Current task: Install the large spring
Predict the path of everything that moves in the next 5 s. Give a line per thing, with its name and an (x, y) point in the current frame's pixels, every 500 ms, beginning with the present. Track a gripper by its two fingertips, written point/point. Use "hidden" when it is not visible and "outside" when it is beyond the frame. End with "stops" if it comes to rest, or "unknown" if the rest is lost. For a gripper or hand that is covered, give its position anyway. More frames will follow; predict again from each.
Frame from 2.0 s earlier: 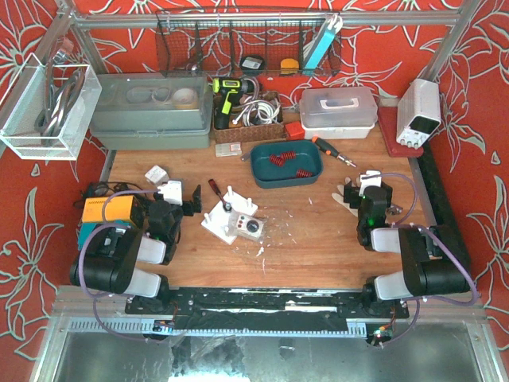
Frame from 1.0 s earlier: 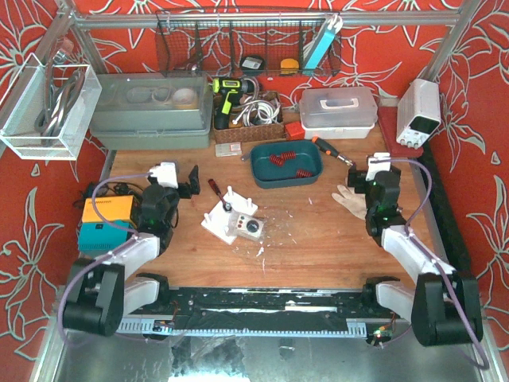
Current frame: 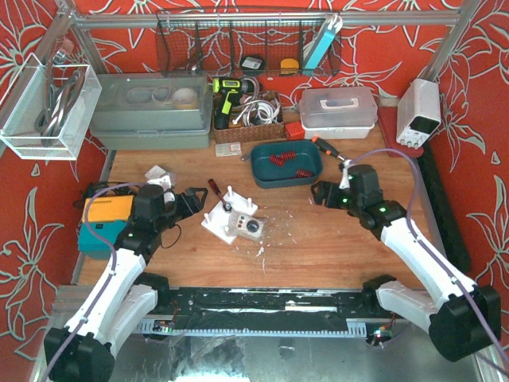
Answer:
red-handled ratchet wrench: (220, 195) (220, 195) (220, 195) (220, 195) (219, 195) (219, 195) (218, 183) (214, 166) hidden hidden hidden
robot's left gripper: (191, 198)/(207, 191) (204, 194)/(214, 191) (206, 188)/(217, 185) (209, 188)/(220, 184) (214, 189)/(222, 186) (215, 188)/(221, 186) (214, 171)/(220, 169) (218, 147)/(224, 149) (199, 165)/(204, 168) (189, 164)/(201, 170) (198, 147)/(221, 151)
robot's right gripper: (312, 188)/(337, 191) (287, 206)/(314, 196) (289, 205)/(316, 194) (291, 203)/(318, 193) (292, 202)/(319, 192) (292, 203)/(320, 193) (293, 202)/(321, 192) (293, 202)/(321, 192) (293, 202)/(321, 192) (292, 204)/(320, 194) (290, 205)/(318, 194)

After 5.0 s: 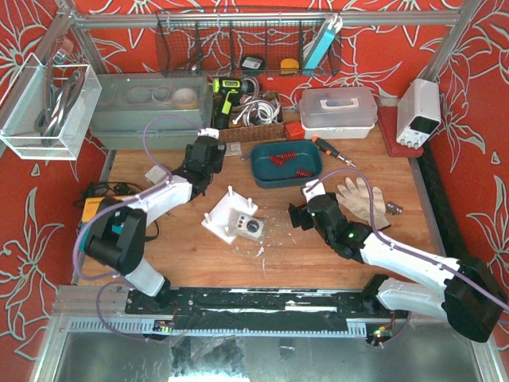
grey timer with black dial: (247, 226) (247, 226) (247, 226) (247, 226) (247, 226) (248, 224) (279, 210) (333, 217) (360, 239) stops
robot's left gripper: (195, 148)/(217, 151) (209, 181)/(235, 182) (201, 187)/(226, 188) (198, 186)/(224, 187) (197, 185)/(223, 187) (196, 186)/(223, 187) (201, 185)/(227, 189) (212, 186)/(236, 194) stops
robot's right gripper: (290, 205)/(318, 194) (271, 218)/(294, 200) (250, 241)/(264, 214) (244, 237)/(255, 210) (245, 238)/(253, 216) (247, 235)/(253, 217) (294, 203)/(312, 196) (337, 224)/(355, 230) (354, 232)/(371, 246) (349, 220)/(375, 238) (319, 191)/(343, 194)

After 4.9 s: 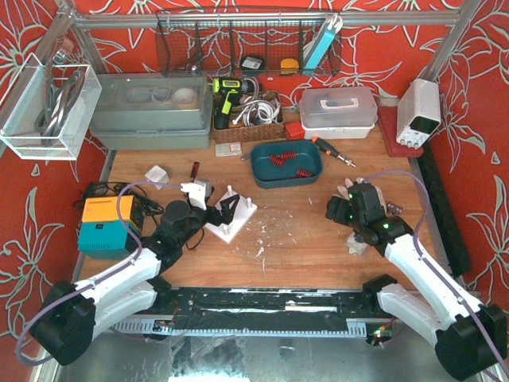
robot's right gripper: (329, 203)/(355, 211) (307, 170)/(324, 168) (282, 166)/(291, 160) (271, 165)/(277, 160) (270, 165)/(277, 159) (275, 167)/(281, 161) (273, 163)/(278, 159) (279, 159)/(287, 154) stops

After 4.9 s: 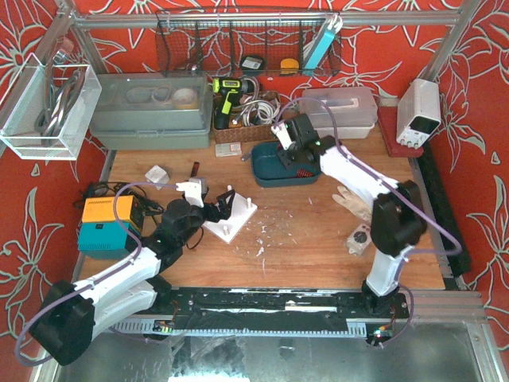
large red spring: (283, 149) (274, 192) (266, 214) (264, 214) (262, 214) (251, 212) (233, 212) hidden hidden hidden hidden
robot's left gripper: (208, 188)/(233, 191) (220, 196)/(236, 198) (245, 213)/(256, 215) (257, 219)/(266, 221) (260, 219)/(266, 220) (260, 217)/(266, 217) (241, 208)/(248, 209) (217, 215)/(226, 216) (218, 217)/(227, 219) (219, 223)/(228, 225) (222, 224)/(231, 226)
robot's right gripper: (280, 156)/(287, 151) (277, 199)/(283, 193) (265, 222)/(270, 214) (260, 223)/(265, 214) (260, 222)/(265, 214) (258, 224)/(263, 215) (257, 226)/(276, 200) (288, 202)/(317, 188) (295, 199)/(324, 188) stops

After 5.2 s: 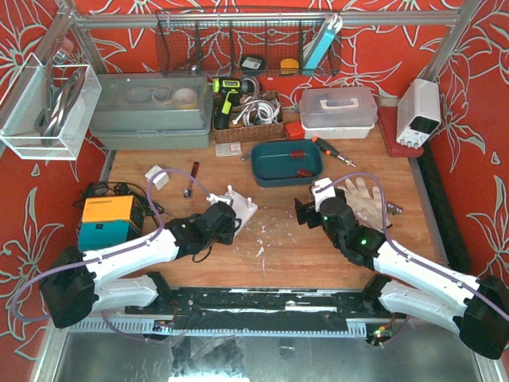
large red spring: (297, 154) (297, 154) (297, 154) hidden hidden hidden hidden hidden (269, 172) (262, 190) (256, 205)
robot's left gripper: (221, 223)/(234, 225) (222, 206)/(246, 211) (230, 192)/(257, 203) (222, 192)/(249, 205) (224, 194)/(252, 206) (225, 194)/(252, 207) (225, 194)/(252, 207) (224, 194)/(252, 207) (218, 192)/(244, 199) (227, 193)/(240, 195) (247, 206)/(257, 210)
robot's right gripper: (296, 199)/(326, 188) (303, 193)/(334, 187) (297, 166)/(322, 163) (293, 156)/(308, 156) (292, 151)/(309, 154) (289, 153)/(306, 157) (290, 155)/(303, 156) (286, 156)/(299, 152) (271, 170)/(281, 158) (259, 210)/(261, 193) (256, 217)/(257, 199)

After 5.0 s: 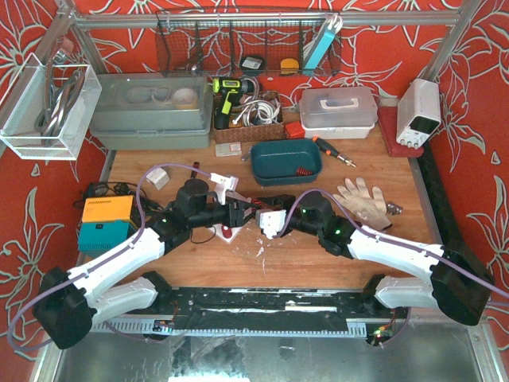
large red spring: (256, 205) (254, 206) (250, 202) (244, 194) (247, 196) (251, 202) (242, 197) (229, 173) hidden hidden hidden
robot's left gripper: (250, 206)/(260, 209) (257, 206)/(262, 208) (244, 187)/(250, 191) (244, 187)/(249, 192) (246, 189)/(251, 194) (248, 199)/(254, 205) (241, 195)/(247, 200) (228, 176)/(237, 179) (222, 177)/(231, 180) (223, 180)/(231, 182) (224, 184)/(233, 186)
robot's right gripper: (256, 217)/(256, 200) (255, 218)/(256, 201) (252, 213)/(265, 191) (239, 208)/(252, 192) (235, 207)/(243, 193) (246, 211)/(250, 201) (244, 224)/(254, 198) (270, 207)/(294, 184) (295, 196)/(324, 183) (299, 194)/(329, 183) (299, 195)/(329, 184)

